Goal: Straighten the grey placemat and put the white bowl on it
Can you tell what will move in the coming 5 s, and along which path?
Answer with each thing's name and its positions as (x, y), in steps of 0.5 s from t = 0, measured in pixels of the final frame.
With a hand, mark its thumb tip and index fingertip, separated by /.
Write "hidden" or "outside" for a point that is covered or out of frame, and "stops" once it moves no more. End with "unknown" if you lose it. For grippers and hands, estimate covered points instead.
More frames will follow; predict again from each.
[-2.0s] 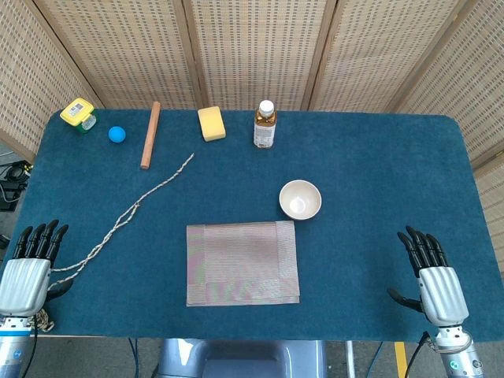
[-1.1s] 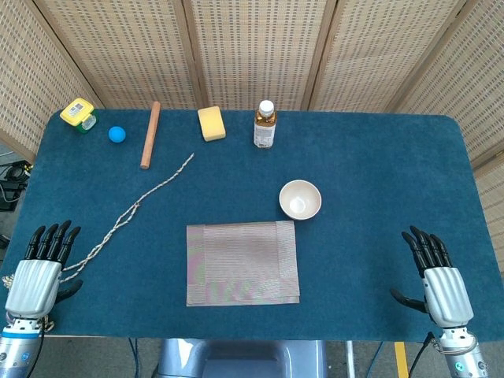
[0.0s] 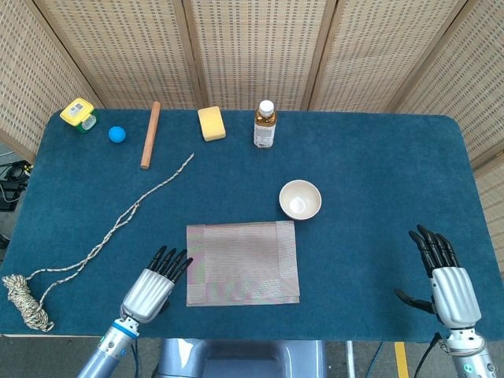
grey placemat: (242, 264) (242, 264) (242, 264) (242, 264) (243, 263) (243, 263) (241, 267) (235, 274) (227, 269) (213, 243) (208, 232)
left robot hand: (169, 303)/(192, 258) (179, 301)/(201, 262) (187, 302)/(209, 266) (192, 301)/(214, 265) (195, 299)/(217, 265) (199, 297)/(221, 263) (199, 289)/(210, 267) (181, 281)/(188, 263) (169, 252)/(171, 240) (163, 223)/(156, 187) (152, 218)/(138, 166)

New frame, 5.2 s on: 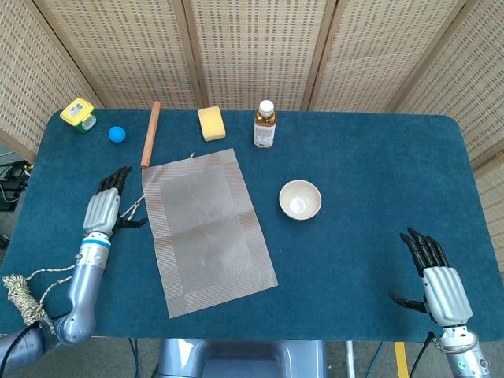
left robot hand: (146, 220)/(131, 167) (101, 254)/(87, 198) (64, 270)/(41, 214) (65, 272)/(42, 215) (68, 272)/(48, 216) (69, 272)/(51, 215) (72, 271)/(53, 214) stops
right robot hand: (389, 292)/(400, 234) (383, 294)/(390, 236) (342, 306)/(335, 252) (287, 309)/(273, 256) (274, 297)/(260, 246) (277, 294)/(263, 245) (278, 294)/(265, 245) (272, 287)/(263, 242) (268, 282)/(261, 251) (266, 279)/(262, 263) (265, 280)/(266, 272)

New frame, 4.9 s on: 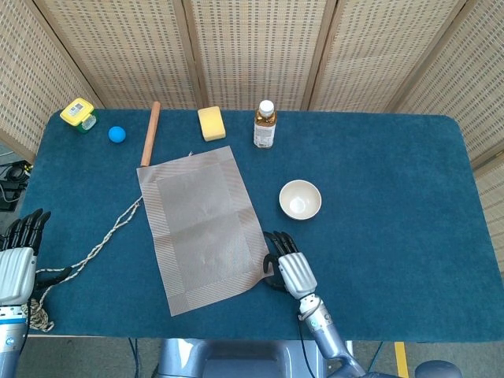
grey placemat: (205, 231) (205, 231) (205, 231) (207, 233) (219, 243) (242, 255) (277, 259) (299, 260) stops
white bowl: (300, 200) (300, 200) (300, 200) (300, 200) (300, 200) (300, 200) (305, 196) (310, 191) stops
left robot hand: (72, 269)/(50, 212) (72, 269)/(50, 212) (73, 269)/(52, 213) (74, 269)/(53, 213) (75, 270)/(56, 214) (77, 269)/(58, 215) (79, 270)/(61, 215) (81, 271)/(65, 216) (98, 268)/(92, 217) (135, 263)/(145, 224) (173, 266)/(188, 241)
right robot hand: (265, 280)/(265, 272) (266, 282)/(267, 276) (266, 282)/(268, 276) (269, 282)/(271, 277) (288, 287)/(290, 282) (322, 287)/(325, 282) (365, 261)/(369, 257) (395, 242)/(403, 219) (402, 250)/(419, 198) (406, 255)/(428, 202) (411, 253)/(438, 200)

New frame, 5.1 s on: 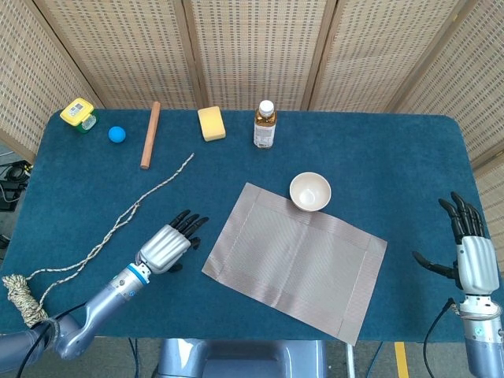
grey placemat: (298, 261) (298, 261) (298, 261) (298, 261) (291, 261) (275, 261) (268, 268) (265, 276) (266, 280) stops
left robot hand: (181, 266)/(197, 245) (194, 273)/(210, 254) (203, 274)/(218, 261) (203, 273)/(214, 263) (195, 269)/(203, 261) (178, 272)/(186, 263) (173, 295)/(183, 287) (176, 319)/(185, 312) (178, 329)/(189, 322) (178, 335)/(197, 321) (174, 327)/(208, 299)

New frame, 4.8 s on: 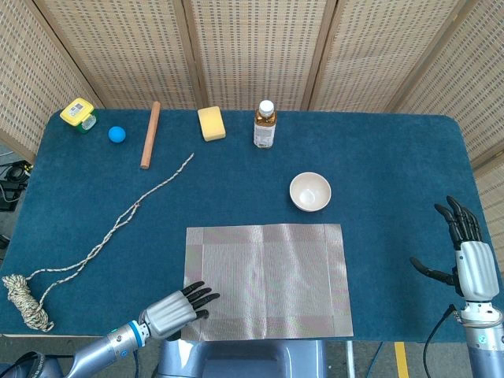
left robot hand: (175, 338)/(206, 316) (172, 312)/(209, 275) (191, 250)/(215, 219) (209, 229)/(228, 198) (161, 234)/(173, 196) (118, 249)/(123, 206) (97, 253)/(97, 209) (93, 250)/(91, 206) stops
right robot hand: (410, 258)/(435, 205) (406, 260)/(429, 206) (407, 258)/(431, 205) (417, 254)/(444, 201) (414, 251)/(436, 201) (374, 237)/(380, 199) (336, 228)/(337, 198) (317, 225)/(316, 197) (312, 223)/(310, 198) (309, 215)/(309, 200) (306, 213)/(309, 207)

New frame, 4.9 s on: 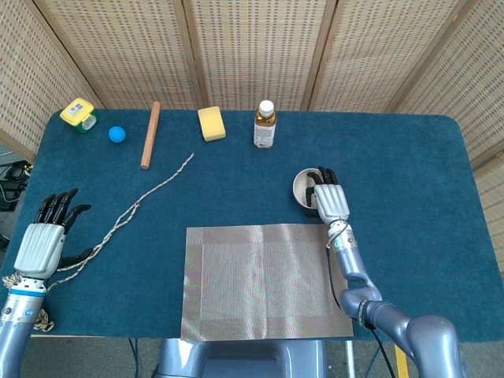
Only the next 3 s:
white bowl: (313, 189) (310, 193) (304, 218) (292, 252) (285, 270) stops
left robot hand: (93, 250)/(91, 206) (94, 250)/(92, 207) (96, 253)/(95, 210) (90, 254)/(90, 210) (87, 256)/(86, 209) (85, 257)/(83, 209) (83, 258)/(81, 209)
right robot hand: (306, 212)/(310, 206) (305, 217)/(306, 211) (296, 242)/(302, 239) (288, 277)/(292, 272) (287, 294)/(284, 278) (307, 286)/(300, 255) (332, 271)/(328, 233)

